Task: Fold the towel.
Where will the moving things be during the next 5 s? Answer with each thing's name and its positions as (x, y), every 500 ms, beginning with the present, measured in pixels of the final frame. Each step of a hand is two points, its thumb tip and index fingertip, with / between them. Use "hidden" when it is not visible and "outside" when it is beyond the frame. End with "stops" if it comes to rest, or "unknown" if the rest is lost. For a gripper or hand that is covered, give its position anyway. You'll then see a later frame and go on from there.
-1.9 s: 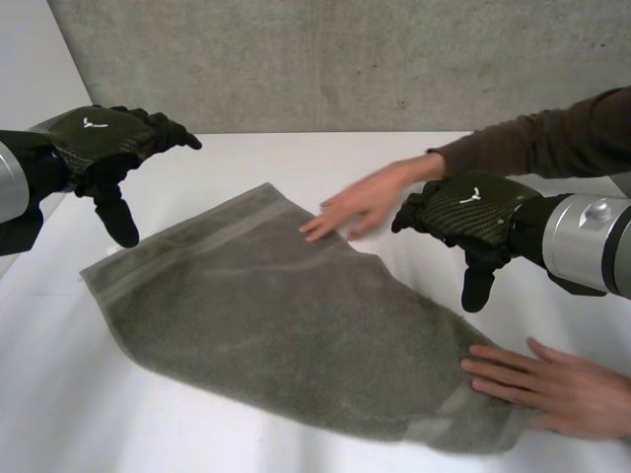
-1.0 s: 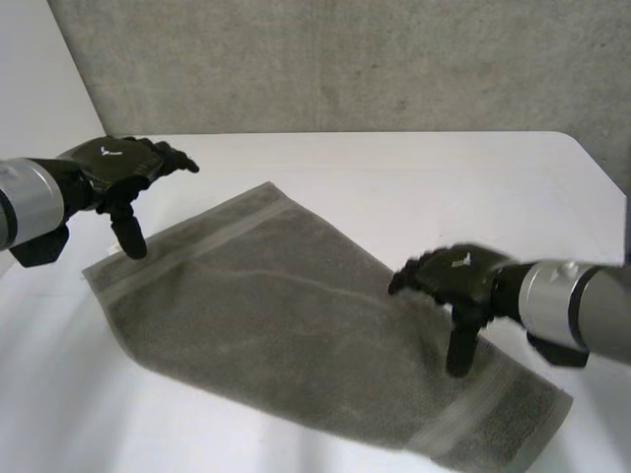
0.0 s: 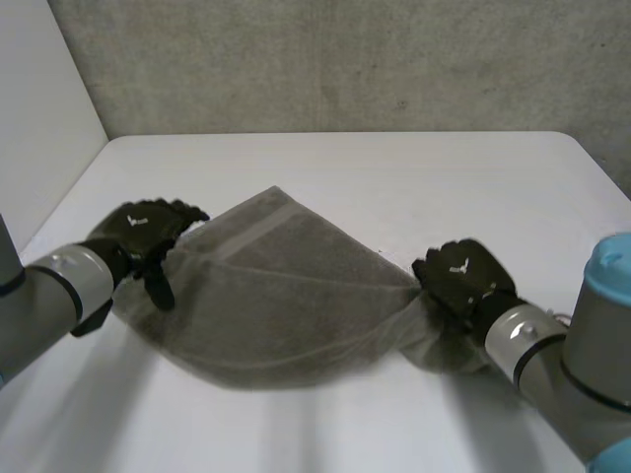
gray towel: (304, 301) (332, 300) (348, 299) (345, 299) (342, 299) (355, 303) (371, 307) (358, 306) (337, 303) (316, 300) (308, 301)
left robot hand: (167, 305)/(207, 218) (186, 329)/(219, 266) (191, 340)/(219, 294) (172, 334)/(201, 289) (153, 327)/(182, 284) (142, 293)/(165, 259) (133, 251)/(149, 229) (140, 238)/(154, 217) (151, 232)/(164, 209) (162, 226)/(174, 202) (163, 230)/(173, 205)
right robot hand: (443, 313)/(419, 277) (475, 299)/(453, 265) (494, 293)/(472, 260) (491, 299)/(470, 266) (488, 304)/(467, 273) (498, 296)/(475, 271) (511, 283)/(485, 267) (502, 277)/(473, 250) (487, 272)/(456, 229) (472, 267)/(438, 209) (490, 282)/(460, 215)

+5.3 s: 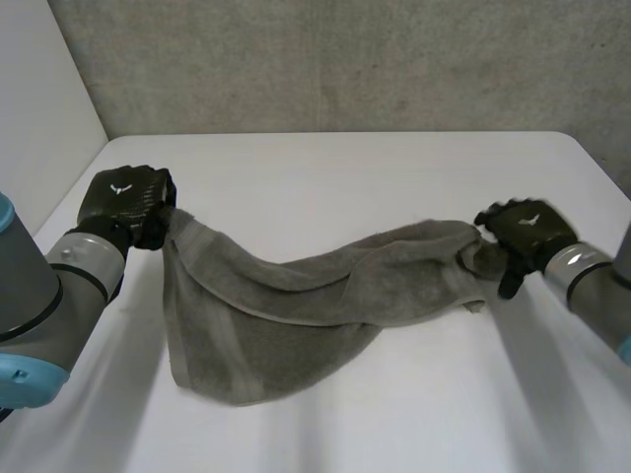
gray towel: (306, 303) (305, 303) (301, 299) (306, 302) (325, 315) (321, 25) (318, 228) (336, 266) (340, 289) (337, 275) (333, 253)
left robot hand: (162, 235)/(171, 209) (162, 238)/(172, 212) (162, 240)/(172, 214) (149, 256)/(163, 231) (117, 294)/(140, 270) outside (161, 269)/(170, 246) (91, 303)/(113, 274) (115, 283)/(136, 260) (129, 278)/(146, 256) (133, 279)/(147, 256)
right robot hand: (506, 295)/(478, 222) (504, 319)/(480, 270) (496, 284)/(475, 250) (508, 261)/(485, 237) (552, 256)/(519, 237) outside (476, 277)/(449, 247) (571, 282)/(536, 255) (562, 271)/(530, 246) (545, 266)/(514, 240) (531, 264)/(502, 237)

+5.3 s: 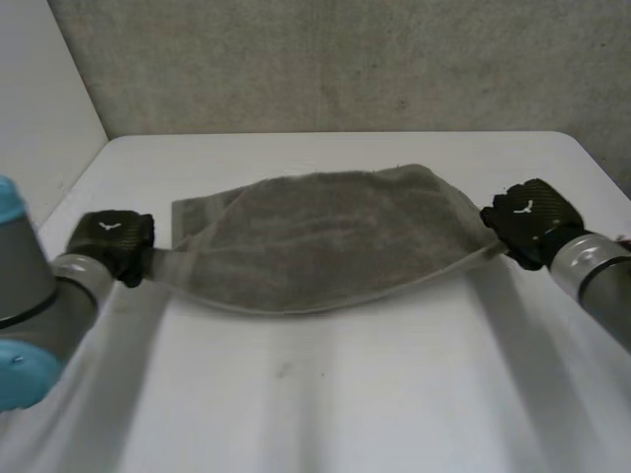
gray towel: (331, 239) (339, 267) (346, 294) (346, 294) (346, 295) (346, 295) (346, 296) (346, 296) (343, 121) (337, 55) (333, 139)
left robot hand: (136, 280)/(148, 256) (139, 298)/(158, 265) (141, 316)/(169, 274) (168, 305)/(200, 253) (181, 297)/(211, 252) (181, 292)/(205, 261) (179, 292)/(201, 265) (180, 286)/(201, 260) outside outside outside
right robot hand: (524, 262)/(495, 235) (530, 281)/(499, 252) (537, 300)/(504, 270) (530, 317)/(497, 287) (526, 327)/(491, 297) (523, 331)/(490, 302) (526, 324)/(493, 295) (527, 310)/(493, 281) outside outside outside

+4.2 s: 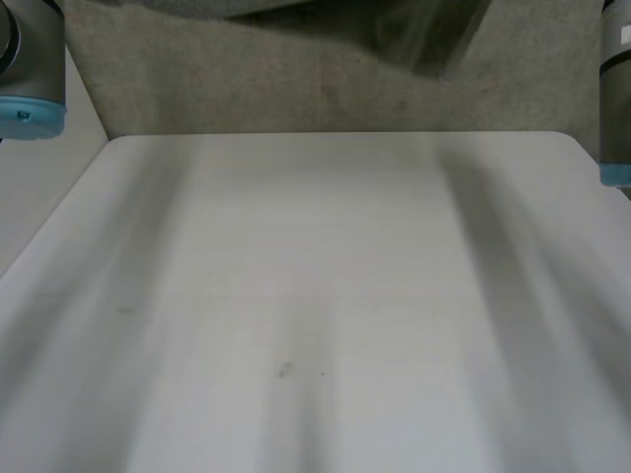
gray towel: (340, 5) (336, 89) (331, 173) (327, 241) (325, 247) (323, 252) (318, 256) (337, 254) (332, 188) (327, 122) (322, 111)
left robot hand: outside outside outside (198, 290)/(224, 250) (194, 309)/(214, 278) (191, 329)/(205, 305) (181, 327)/(201, 311) (156, 297)/(176, 268) (131, 166)/(148, 141) (107, 35)/(120, 15) (141, 113)/(153, 93)
right robot hand: outside outside outside (501, 289)/(472, 254) (508, 287)/(480, 253) (515, 285)/(488, 251) (514, 289)/(486, 254) (543, 284)/(516, 256) (560, 166)/(534, 135) (577, 47)/(552, 14) (531, 128)/(508, 97)

